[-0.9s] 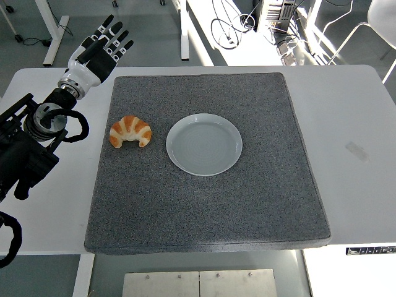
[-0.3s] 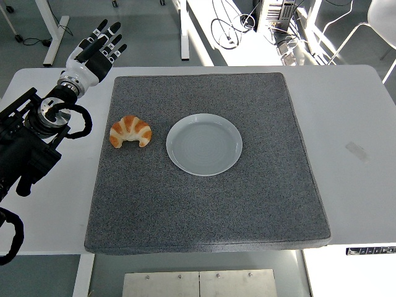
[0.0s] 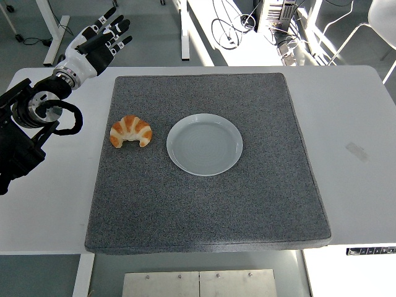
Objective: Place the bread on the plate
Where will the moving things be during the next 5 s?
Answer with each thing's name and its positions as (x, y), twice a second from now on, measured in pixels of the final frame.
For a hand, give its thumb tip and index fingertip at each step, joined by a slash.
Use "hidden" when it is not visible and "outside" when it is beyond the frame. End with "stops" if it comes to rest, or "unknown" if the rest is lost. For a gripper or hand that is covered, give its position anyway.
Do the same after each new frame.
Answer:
croissant bread: (131, 131) (131, 131) (131, 131) (131, 131) (131, 131) (131, 131) (131, 131) (130, 129) (135, 102) (146, 78) (188, 86)
left robot hand: (128, 22)/(114, 9) (114, 37)/(101, 12) (123, 78)/(120, 35) (114, 114)/(123, 67) (118, 136)/(130, 91) (126, 144)/(137, 100) (132, 142)/(143, 99) (128, 141)/(138, 115) (134, 114)/(143, 89) (145, 91)/(154, 64) (186, 98)/(198, 72)

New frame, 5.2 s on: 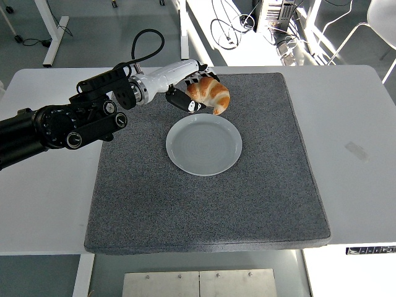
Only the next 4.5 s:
croissant bread: (208, 94) (230, 116) (226, 131) (215, 136) stops
left robot hand: (205, 106)/(218, 80) (225, 127)/(241, 103) (221, 142)/(237, 119) (211, 146)/(225, 123) (210, 148)/(228, 115) (214, 125)/(233, 79) (215, 83)/(224, 30) (200, 41)/(188, 0) (173, 23)/(149, 6) (146, 37)/(125, 21)

